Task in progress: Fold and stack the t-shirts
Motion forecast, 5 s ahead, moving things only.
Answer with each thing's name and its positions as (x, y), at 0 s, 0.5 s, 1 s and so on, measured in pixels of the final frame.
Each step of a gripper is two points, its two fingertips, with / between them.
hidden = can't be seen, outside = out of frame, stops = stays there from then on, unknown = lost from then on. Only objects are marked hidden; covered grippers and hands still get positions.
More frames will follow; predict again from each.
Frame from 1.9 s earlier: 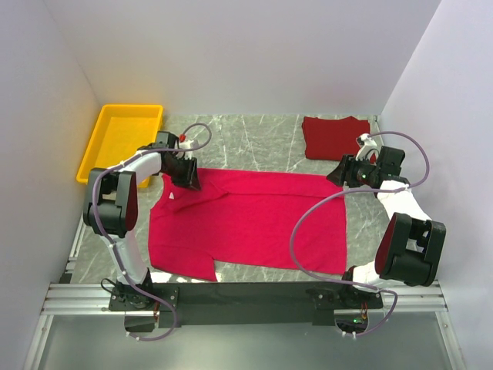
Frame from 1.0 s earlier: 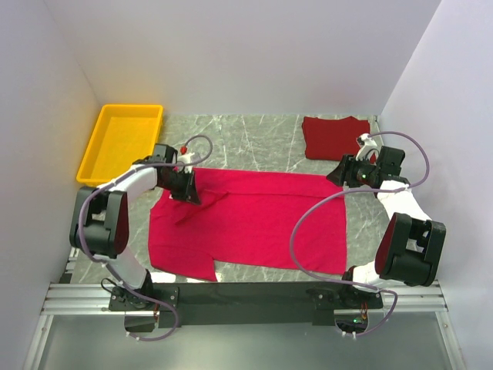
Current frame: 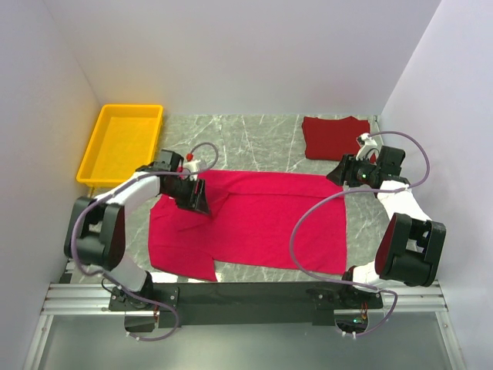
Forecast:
robot's left gripper: (201, 211)/(210, 212) (203, 199)/(214, 199) (219, 209)/(219, 209) (224, 209)/(231, 209) (174, 156)/(183, 153) (183, 162)/(183, 162) (177, 171)/(177, 171) (175, 168)/(177, 167) (157, 134)/(172, 132) (138, 169)/(154, 163) (132, 172)/(148, 165)
robot's right gripper: (327, 176)/(339, 175) (327, 176)/(339, 175) (327, 176)/(339, 175) (327, 176)/(339, 175) (327, 177)/(339, 176) (329, 176)/(338, 177) (330, 176)/(339, 177) (333, 178)/(343, 180) (337, 173)/(349, 174) (332, 178)/(343, 179) (330, 181)/(339, 182)

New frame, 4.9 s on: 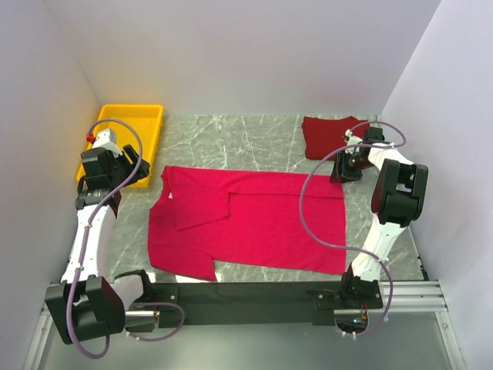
bright pink-red t-shirt: (244, 221) (244, 221) (250, 219) (253, 216) (256, 215) stops
robot's left gripper: (132, 170)/(148, 164) (141, 179)/(155, 173) (144, 180)/(158, 174) (149, 181)/(162, 175) (148, 178)/(161, 172) (159, 206)/(169, 196) (160, 252)/(173, 238) (167, 248)/(171, 244) (174, 239)/(174, 239) (178, 237)/(178, 237) (180, 240)/(180, 240)
robot's right gripper: (330, 181)/(340, 182) (331, 180)/(336, 181) (335, 180)/(335, 180) (340, 169)/(343, 170) (350, 159)/(357, 160) (323, 192)/(329, 184) (327, 213)/(333, 204) (328, 216)/(334, 206) (330, 229)/(332, 219) (346, 259)/(344, 247) (348, 258)/(347, 250)

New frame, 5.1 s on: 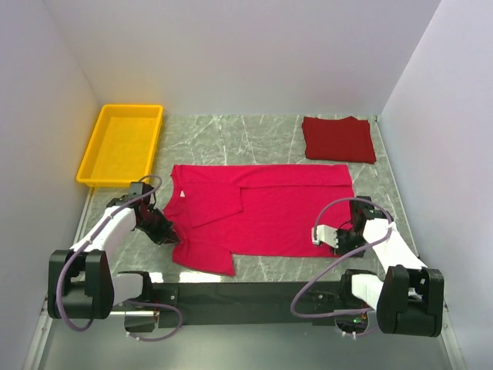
robot's left gripper: (180, 240)/(180, 240) (176, 240)/(176, 240) (176, 240)/(176, 240) (177, 239)/(177, 239) (180, 242)/(180, 242) (178, 242)/(178, 242) (176, 235)/(176, 235) (170, 229)/(170, 229) (171, 225)/(171, 225) (171, 226)/(171, 226) (170, 220)/(170, 220)
robot's right gripper: (348, 256)/(348, 251) (347, 244)/(347, 243) (346, 251)/(346, 243) (346, 254)/(346, 251) (349, 260)/(349, 254) (348, 252)/(348, 252) (344, 245)/(344, 245) (345, 234)/(345, 234) (347, 230)/(347, 230) (346, 228)/(346, 228) (348, 221)/(348, 221)

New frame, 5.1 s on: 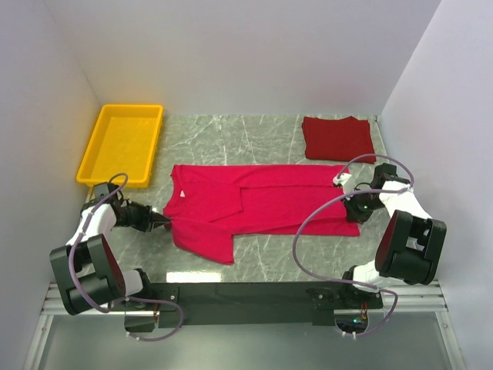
robot's left gripper: (171, 219)/(171, 219) (170, 215)/(170, 215) (171, 218)/(171, 218) (170, 218)/(170, 218) (170, 219)/(170, 219) (171, 219)/(171, 219) (170, 216)/(170, 216) (169, 214)/(169, 214) (169, 212)/(169, 212) stops
robot's right gripper: (348, 220)/(348, 220) (348, 217)/(348, 217) (346, 209)/(346, 209) (345, 209)/(345, 209) (346, 208)/(346, 208) stops

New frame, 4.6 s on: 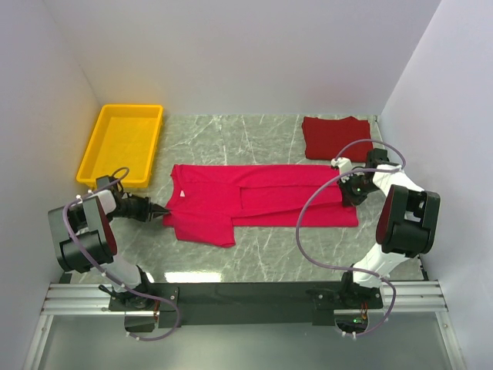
robot's left gripper: (169, 210)/(169, 210) (170, 210)/(170, 208) (164, 197)/(166, 184) (120, 169)/(136, 150) (118, 191)/(135, 170) (118, 191)/(134, 170) (121, 192)/(137, 171) (127, 194)/(142, 174) (152, 199)/(164, 183) (180, 204)/(190, 194) (192, 205)/(201, 195)
robot's right gripper: (344, 205)/(344, 205) (344, 204)/(345, 203) (349, 192)/(356, 189) (285, 221)/(283, 207) (235, 250)/(231, 235) (221, 241)/(221, 241) (207, 199)/(207, 199) (222, 191)/(223, 190) (231, 173)/(239, 168) (252, 177)/(257, 169) (279, 176)/(285, 169)

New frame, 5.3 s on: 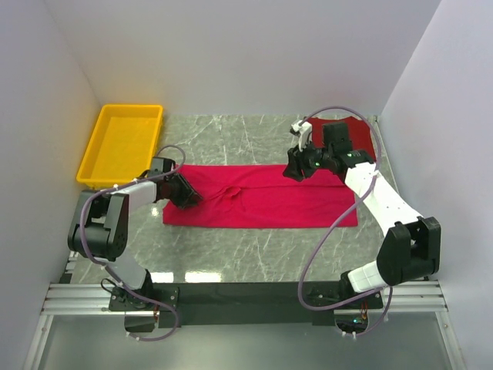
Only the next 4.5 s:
robot's left gripper: (198, 203)/(202, 198) (200, 191)/(200, 191) (198, 178)/(198, 178) (192, 167)/(197, 160) (169, 168)/(176, 162) (165, 213)/(173, 208) (165, 217)/(173, 213) (165, 214)/(172, 211) (170, 215)/(170, 215) (172, 215)/(172, 215)
robot's right gripper: (283, 174)/(290, 167) (285, 172)/(291, 166) (287, 172)/(293, 166) (289, 174)/(295, 168) (299, 178)/(306, 172) (327, 195)/(335, 191) (336, 202)/(344, 200) (338, 205)/(346, 203) (343, 206)/(352, 204) (344, 198)/(352, 197)

